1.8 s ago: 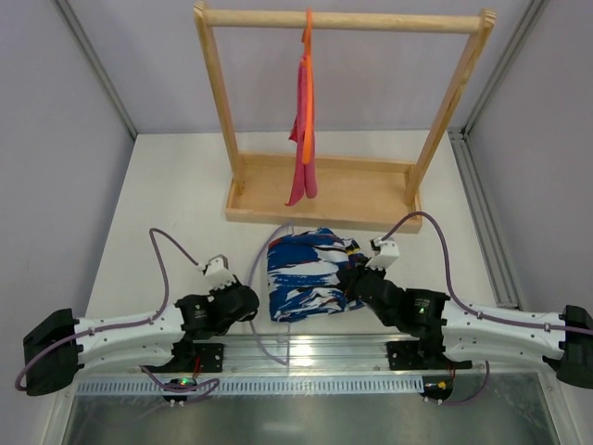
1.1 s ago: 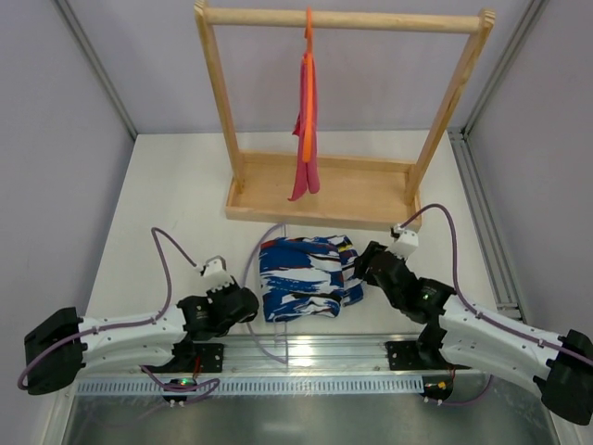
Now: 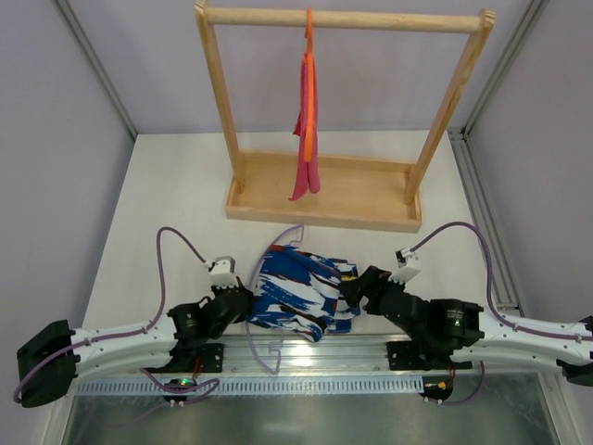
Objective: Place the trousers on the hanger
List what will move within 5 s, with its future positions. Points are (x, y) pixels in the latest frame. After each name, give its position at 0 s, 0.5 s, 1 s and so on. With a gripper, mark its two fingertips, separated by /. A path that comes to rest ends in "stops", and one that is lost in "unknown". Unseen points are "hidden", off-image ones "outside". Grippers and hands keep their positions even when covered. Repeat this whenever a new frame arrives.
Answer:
blue patterned trousers: (303, 292) (303, 292) (305, 290) (312, 282) (310, 283) (316, 282) (327, 277) (320, 276) (319, 277) (315, 280) (311, 283)
lilac hanger: (267, 298) (267, 298) (270, 296) (274, 289) (275, 289) (278, 288) (281, 286) (274, 287) (274, 289) (277, 285) (280, 282)
orange hanger: (309, 90) (309, 90) (309, 89) (309, 86) (309, 86) (310, 84) (312, 82) stops
robot's left gripper: (251, 292)/(252, 292) (251, 292)/(252, 292) (253, 292)/(254, 292) (257, 288)/(258, 288) (258, 288)/(258, 288) (259, 286)/(260, 286) (262, 285)/(263, 285) (253, 287)/(254, 287) (256, 287)/(256, 287) (260, 282)/(260, 282) (263, 280)/(263, 280)
robot's right gripper: (340, 285)/(362, 289) (325, 273)/(348, 279) (328, 272)/(331, 273) (337, 259)/(347, 260) (327, 286)/(344, 289) (338, 294)/(339, 295) (359, 286)/(364, 287) (363, 274)/(377, 277) (362, 281)/(371, 283) (341, 303)/(342, 303) (348, 299)/(363, 307)

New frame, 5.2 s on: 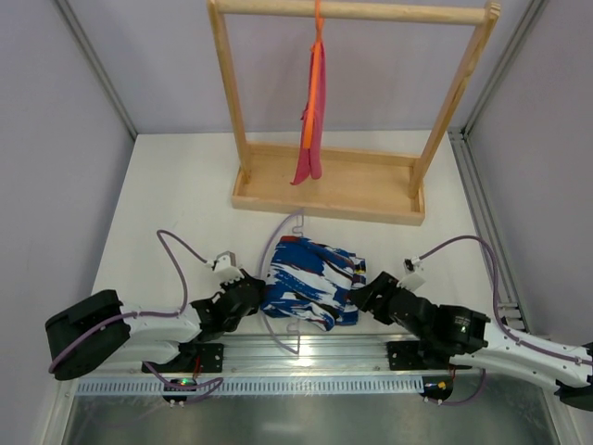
blue patterned trousers: (311, 283) (311, 283) (311, 283) (313, 280) (326, 277) (324, 271) (328, 276) (328, 276) (328, 276) (324, 278) (322, 274)
lilac hanger: (280, 282) (280, 282) (280, 282) (280, 282) (282, 282) (281, 282) (285, 283) (285, 283) (285, 283) (286, 282) (290, 276)
robot's right gripper: (347, 295)/(362, 303) (334, 299)/(352, 311) (325, 312)/(345, 325) (329, 317)/(330, 318) (362, 310)/(362, 311) (367, 291)/(368, 291) (374, 298)/(378, 301) (370, 282)/(398, 290) (367, 262)/(397, 269) (357, 286)/(364, 289) (361, 283)/(374, 292)

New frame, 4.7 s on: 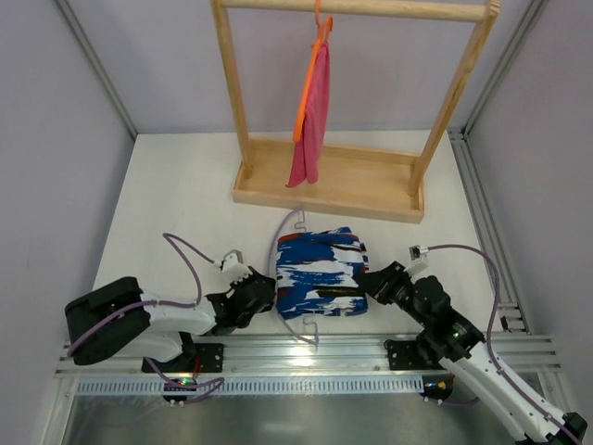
blue patterned trousers: (322, 273) (323, 274) (324, 275) (327, 275) (332, 275) (333, 277) (333, 279) stops
robot's right gripper: (354, 278)/(356, 279) (370, 281)/(388, 291) (356, 289)/(373, 296) (356, 299)/(357, 299) (374, 293)/(374, 293) (371, 274)/(380, 277) (296, 295)/(302, 294) (308, 304)/(312, 304) (296, 257)/(303, 258) (311, 255)/(317, 257) (334, 248)/(341, 250)

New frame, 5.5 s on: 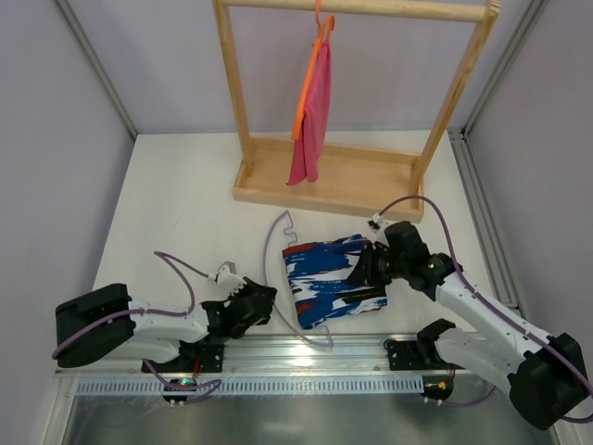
blue patterned trousers: (335, 281) (334, 281) (330, 285) (328, 291) (328, 292) (327, 293) (325, 292) (318, 288) (314, 277) (327, 263) (384, 246)
lilac hanger: (289, 280) (289, 280) (286, 285) (280, 290) (280, 290) (280, 290) (276, 291) (271, 285) (282, 258) (331, 235) (377, 214)
robot's left gripper: (274, 290)/(274, 290) (274, 291)/(274, 290) (271, 295)/(271, 295) (264, 300)/(264, 300) (263, 300)/(263, 300) (263, 300)/(264, 300) (261, 297)/(267, 293) (232, 278)/(245, 269) (199, 266)/(212, 259) (239, 254)/(258, 251) (250, 216)/(273, 211)
robot's right gripper: (347, 281)/(349, 281) (374, 300)/(374, 300) (342, 287)/(357, 284) (280, 337)/(297, 316) (260, 351)/(274, 330) (274, 344)/(280, 337) (278, 334)/(279, 333) (273, 328)/(274, 327) (287, 302)/(288, 301) (339, 275)/(339, 274) (382, 257)/(383, 257)

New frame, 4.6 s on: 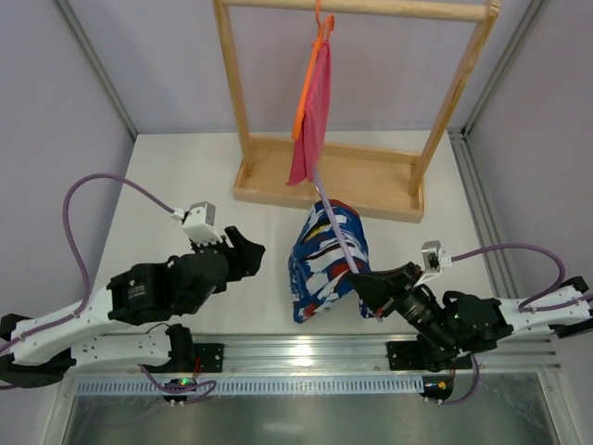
blue patterned trousers: (329, 261) (392, 243) (414, 194) (372, 190) (329, 187) (326, 172) (354, 149) (371, 137) (387, 126) (395, 126) (404, 133)
lilac hanger: (338, 232) (383, 212) (433, 168) (391, 154) (348, 140) (345, 125) (374, 107) (390, 93) (404, 80) (414, 80) (422, 89)
orange hanger: (309, 71) (309, 71) (309, 71) (308, 66) (306, 61) (308, 55) (313, 49) (312, 53) (311, 56) (314, 58) (316, 63)
pink garment: (312, 116) (313, 112) (312, 116) (312, 109) (311, 103) (314, 101) (319, 102) (317, 106) (315, 109) (316, 107) (312, 112)
robot's left gripper: (243, 250)/(264, 247) (244, 211)/(267, 205) (225, 204)/(244, 193) (234, 204)/(252, 193) (233, 203)/(251, 192) (226, 203)/(242, 191) (222, 194)/(238, 181) (224, 189)/(241, 177) (225, 192)/(242, 182) (232, 194)/(249, 184) (238, 191)/(244, 188)
robot's right gripper: (345, 273)/(345, 272) (386, 253)/(387, 252) (425, 194)/(425, 194) (433, 113)/(434, 113) (337, 146)/(338, 146) (341, 141)/(342, 141) (372, 120)/(373, 121) (392, 95)/(392, 95) (396, 82)/(397, 83) (412, 76)/(413, 77) (415, 87)/(416, 87)

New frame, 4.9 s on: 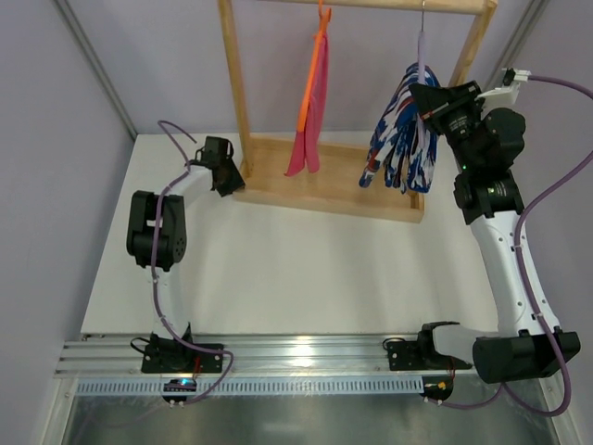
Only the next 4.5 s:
blue patterned trousers: (403, 133) (408, 138) (411, 146) (412, 155) (412, 155) (411, 154) (406, 141) (402, 131) stops
lilac hanger: (422, 88) (427, 95) (432, 104) (435, 113) (435, 113) (434, 112) (421, 100) (411, 91) stops
wooden clothes rack: (341, 112) (342, 118) (343, 123) stops
orange hanger: (315, 62) (319, 73) (321, 82) (322, 90) stops
pink garment: (311, 110) (318, 120) (318, 126) (316, 132) stops
robot's left gripper: (236, 192)/(244, 188) (237, 198)/(244, 195) (237, 207)/(243, 204) (237, 209)/(243, 205) (237, 211)/(244, 208) (238, 211)/(244, 208) (225, 211)/(249, 198) (207, 164)/(235, 148) (239, 192)/(257, 190) (241, 203)/(257, 203)
robot's right gripper: (415, 85)/(415, 85) (420, 93)/(420, 94) (425, 105)/(426, 106) (429, 114)/(430, 115) (429, 114)/(429, 115) (428, 113)/(429, 114) (429, 105)/(448, 124) (437, 168)/(467, 178) (411, 217)/(440, 222) (409, 230)/(438, 234)

